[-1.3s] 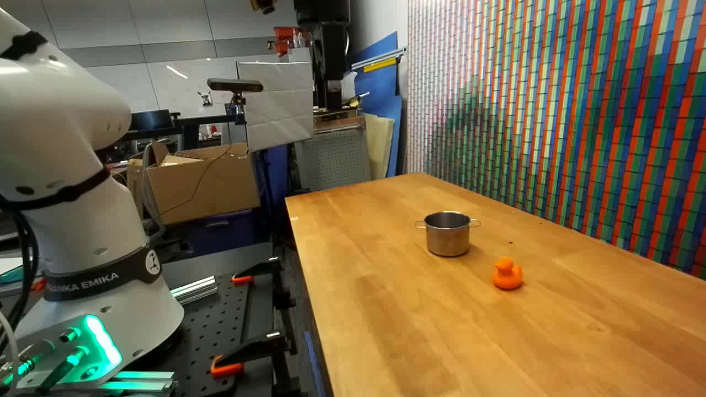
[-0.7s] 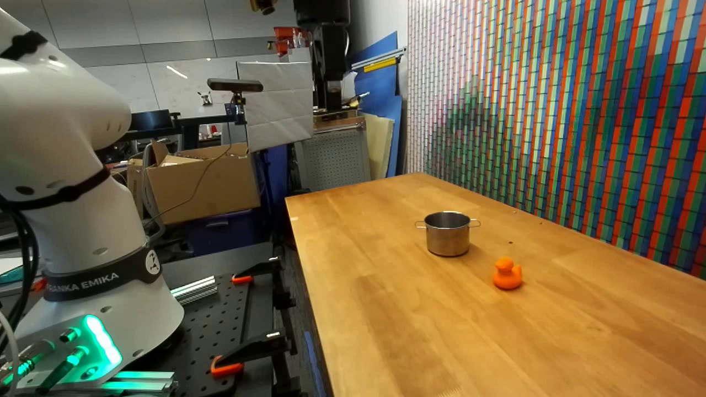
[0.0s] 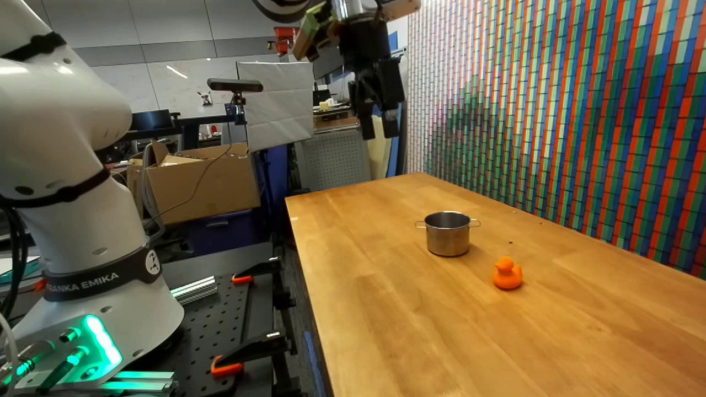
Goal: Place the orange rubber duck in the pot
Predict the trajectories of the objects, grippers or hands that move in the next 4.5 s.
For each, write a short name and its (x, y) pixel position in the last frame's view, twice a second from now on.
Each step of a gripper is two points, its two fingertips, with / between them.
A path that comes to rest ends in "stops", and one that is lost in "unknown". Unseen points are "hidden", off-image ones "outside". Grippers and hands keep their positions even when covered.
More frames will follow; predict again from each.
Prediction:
orange rubber duck: (507, 275) (507, 275) (507, 275) (507, 275) (505, 273) (499, 262) (481, 208) (454, 201) (442, 206) (449, 223)
gripper: (393, 138)/(371, 140) (455, 206)/(426, 197) (493, 256)/(461, 238) (515, 283)/(481, 261) (513, 290)/(490, 275) (505, 279)/(489, 269) (489, 224)/(474, 217) (460, 207)/(447, 200) (443, 220)/(431, 214) (468, 217)/(448, 208)

